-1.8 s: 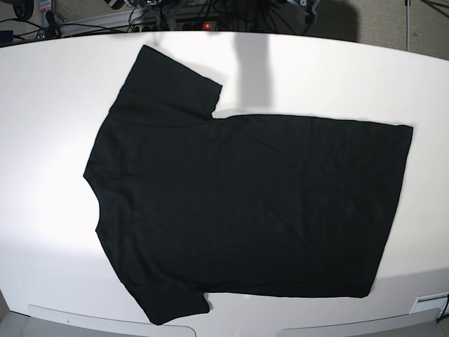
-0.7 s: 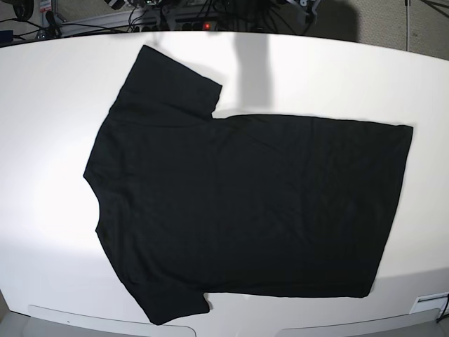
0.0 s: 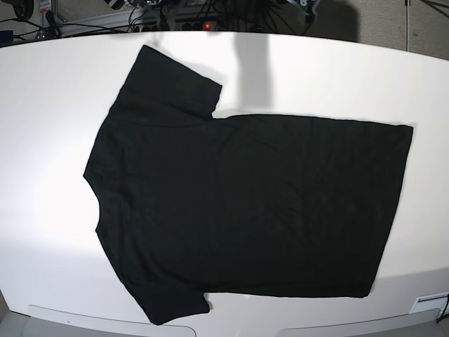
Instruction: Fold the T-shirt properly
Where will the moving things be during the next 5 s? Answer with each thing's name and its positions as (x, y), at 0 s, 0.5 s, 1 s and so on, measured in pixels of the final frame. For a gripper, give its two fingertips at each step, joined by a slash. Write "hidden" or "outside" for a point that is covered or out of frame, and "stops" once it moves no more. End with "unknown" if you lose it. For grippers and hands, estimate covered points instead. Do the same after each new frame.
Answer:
robot's left gripper: (281, 8)/(275, 8) (281, 5)/(275, 5) outside outside (343, 31)/(336, 24) (394, 121)/(384, 107) (392, 136)/(386, 122) (391, 139)/(385, 126) (382, 127)/(381, 126) (376, 127)/(375, 126) (376, 128)/(376, 127)
robot's right gripper: (195, 9)/(191, 9) (183, 1)/(179, 2) outside outside (148, 3)/(143, 7) (133, 19)/(128, 23) (128, 34)/(123, 38) (128, 49)/(123, 53) (128, 64)/(108, 80) (128, 76)/(114, 98) (125, 71)/(114, 93)

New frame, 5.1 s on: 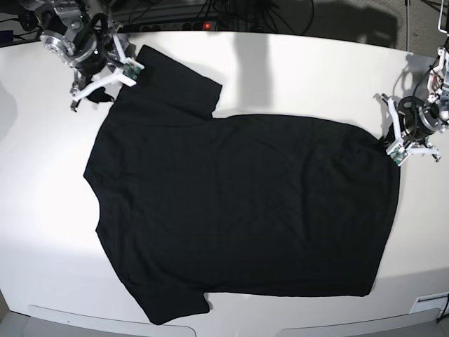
black T-shirt with sun print: (233, 196) (234, 197) (234, 182) (234, 167) (234, 152) (234, 161) (232, 178) stops
robot's left gripper: (376, 128)/(376, 127) (376, 128)/(376, 127) (372, 129)/(371, 128) (374, 106)/(373, 105) (401, 84)/(400, 84) (406, 111)/(405, 110) (400, 155)/(399, 154) (375, 161)/(374, 161) (383, 173)/(382, 172) (406, 174)/(394, 168) (377, 183)/(376, 182)
robot's right gripper: (128, 73)/(117, 96) (151, 78)/(143, 100) (144, 102)/(144, 103) (134, 76)/(133, 77) (124, 32)/(123, 33) (112, 76)/(111, 77) (105, 132)/(104, 133) (117, 145)/(116, 146) (116, 151)/(116, 152) (128, 156)/(117, 164) (139, 142)/(139, 142)

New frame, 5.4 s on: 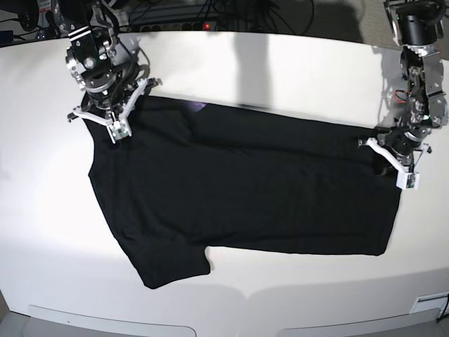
black T-shirt with sun print: (231, 181) (231, 173) (232, 140) (232, 131) (231, 128) stops
robot's left gripper: (370, 172)/(370, 172) (362, 146)/(362, 146) (368, 83)/(367, 83) (367, 67)/(367, 67) (392, 91)/(392, 91) (412, 173)/(401, 171) (401, 189)/(392, 189) (382, 185)/(373, 185) (374, 188)/(373, 188) (362, 189)/(361, 189) (362, 189)/(361, 189)
robot's right gripper: (131, 134)/(130, 134) (132, 113)/(132, 114) (135, 76)/(135, 76) (110, 77)/(109, 78) (106, 98)/(106, 99) (129, 144)/(111, 154) (128, 149)/(110, 159) (128, 153)/(109, 163) (121, 202)/(105, 206) (126, 235)/(107, 239) (140, 227)/(121, 231)

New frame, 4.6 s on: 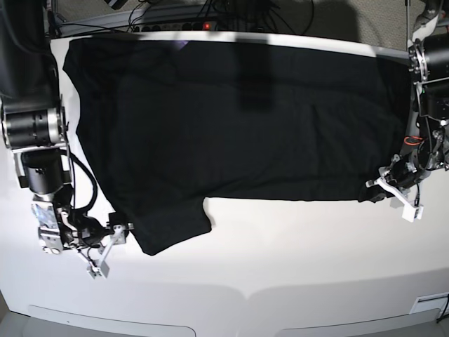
black T-shirt with sun print: (229, 126) (229, 126) (228, 128) (230, 126) (235, 121) (241, 102) (240, 87) (238, 85) (239, 84) (244, 85) (278, 91)
robot's left gripper: (362, 189)/(361, 189) (362, 189)/(361, 189) (362, 191)/(361, 191) (378, 183)/(377, 183) (387, 173)/(386, 173) (412, 157)/(411, 157) (409, 112)/(408, 112) (409, 103)/(394, 98) (409, 92)/(394, 88) (394, 81)/(392, 81) (430, 118)/(428, 118)
robot's right gripper: (129, 236)/(111, 240) (138, 221)/(121, 225) (130, 222)/(128, 222) (135, 212)/(134, 212) (132, 197)/(131, 198) (112, 146)/(111, 147) (102, 100)/(101, 101) (110, 97)/(87, 105) (115, 128)/(91, 136) (146, 134)/(122, 145) (197, 118)/(175, 134)

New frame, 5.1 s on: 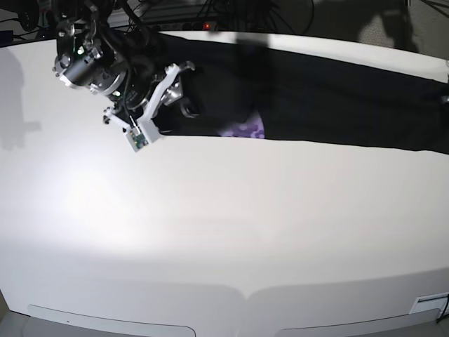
black T-shirt with sun print: (284, 93) (265, 93) (249, 91) (244, 91) (244, 91) (244, 91) (244, 91) (238, 94) (228, 99) (219, 105) (242, 107)
robot's left gripper: (440, 123)/(438, 123) (385, 116)/(383, 115) (319, 106)/(317, 105) (294, 106)/(286, 102) (305, 123)/(288, 113) (336, 125)/(319, 117) (337, 127)/(320, 120) (336, 128)/(320, 120) (339, 126)/(322, 118) (340, 118)/(324, 111) (320, 108)/(305, 101)
robot's right gripper: (198, 120)/(176, 136) (189, 139)/(166, 154) (188, 138)/(165, 153) (188, 139)/(165, 154) (182, 136)/(158, 149) (114, 97)/(94, 104) (123, 96)/(110, 98) (147, 95)/(136, 98) (161, 98)/(159, 98) (129, 121)/(128, 122) (234, 123)/(232, 124)

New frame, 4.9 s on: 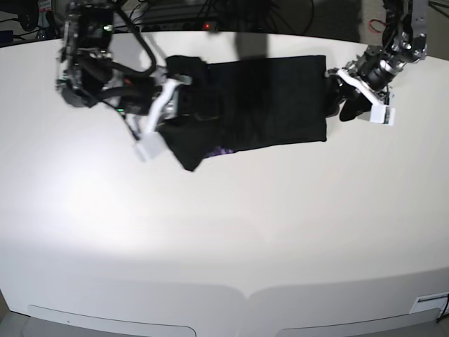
black T-shirt with sun print: (239, 105) (257, 112) (260, 111) (263, 110) (266, 112) (269, 115) (273, 119) (283, 122) (289, 124) (290, 124) (293, 120)
robot's left gripper: (328, 108)/(313, 101) (306, 107)/(291, 100) (306, 108)/(290, 101) (345, 117)/(330, 110) (318, 127)/(299, 111) (238, 102)/(218, 82) (219, 108)/(219, 108) (285, 143)/(285, 143) (364, 126)/(364, 126) (287, 113)/(287, 113) (319, 107)/(318, 107)
robot's right gripper: (207, 122)/(205, 124) (311, 127)/(309, 129) (361, 103)/(343, 120) (362, 133)/(344, 153) (214, 189)/(192, 198) (144, 181)/(124, 185) (150, 178)/(131, 182) (148, 177)/(129, 181) (153, 178)/(134, 182) (194, 160)/(175, 170) (181, 165)/(161, 173)

